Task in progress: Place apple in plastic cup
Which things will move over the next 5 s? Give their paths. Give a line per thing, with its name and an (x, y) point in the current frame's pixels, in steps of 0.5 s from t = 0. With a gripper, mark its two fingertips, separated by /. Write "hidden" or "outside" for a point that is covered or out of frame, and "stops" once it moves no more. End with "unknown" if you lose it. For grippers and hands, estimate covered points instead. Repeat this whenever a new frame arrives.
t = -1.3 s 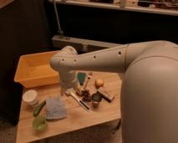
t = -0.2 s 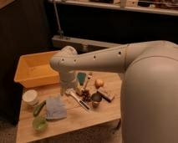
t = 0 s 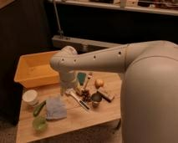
robot's right gripper: (62, 94)/(80, 92) (62, 94)/(80, 92) (62, 94)/(80, 92) (62, 94)/(80, 92) (62, 94)/(80, 92) (62, 94)/(80, 92) (62, 94)/(80, 92) (63, 94)/(80, 92) (72, 83)/(88, 82) (78, 77)/(93, 77) (79, 77)/(94, 76)

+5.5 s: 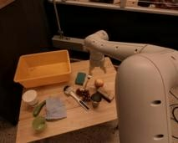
red-yellow apple: (99, 83) (99, 83) (99, 83) (99, 83) (99, 83) (99, 83) (99, 83) (98, 82) (96, 81) (86, 80) (71, 88)
robot's right gripper: (89, 72)/(104, 72) (99, 74)/(113, 77) (96, 75)/(109, 78) (94, 78)/(107, 81) (92, 79)/(105, 81) (93, 81)/(105, 82) (93, 82)/(105, 83) (96, 84)/(101, 84) (97, 83)/(98, 83) (90, 79)/(91, 78) (74, 87)/(75, 87)

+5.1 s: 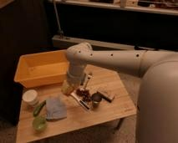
red-yellow apple: (68, 90) (66, 92) (57, 95) (49, 101) (44, 109) (36, 117) (36, 119) (37, 119) (39, 120) (40, 121) (40, 122)
robot's right gripper: (71, 89)/(72, 89) (68, 92)/(69, 91) (64, 92)/(65, 91) (49, 97)/(50, 96) (48, 106)/(49, 105) (38, 114)/(39, 113) (39, 116)/(39, 115) (36, 121)/(43, 111) (33, 126)/(46, 107) (33, 126)/(46, 107) (33, 125)/(47, 106)

